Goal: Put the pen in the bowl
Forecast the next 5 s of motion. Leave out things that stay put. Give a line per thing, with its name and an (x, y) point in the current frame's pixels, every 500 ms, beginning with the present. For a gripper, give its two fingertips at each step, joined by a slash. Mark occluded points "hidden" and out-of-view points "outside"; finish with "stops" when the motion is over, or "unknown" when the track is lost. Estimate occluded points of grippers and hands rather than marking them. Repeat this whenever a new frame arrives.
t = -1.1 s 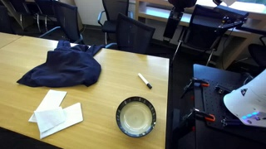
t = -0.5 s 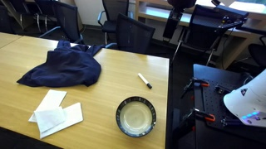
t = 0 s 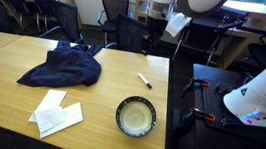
white marker with black cap: (145, 81) (145, 81) (145, 81) (145, 81) (145, 81) (140, 79) (134, 80) (134, 92) (133, 103) (129, 113) (133, 116)
gripper: (154, 46)/(145, 55) (145, 57)/(135, 65) (145, 65)/(135, 71) (148, 73)/(138, 79) (145, 77)/(140, 80) (140, 76)/(138, 78) (128, 77)/(126, 79) (132, 90)/(132, 93) (127, 103)/(127, 106) (125, 112)/(124, 115) (124, 101)/(122, 110)

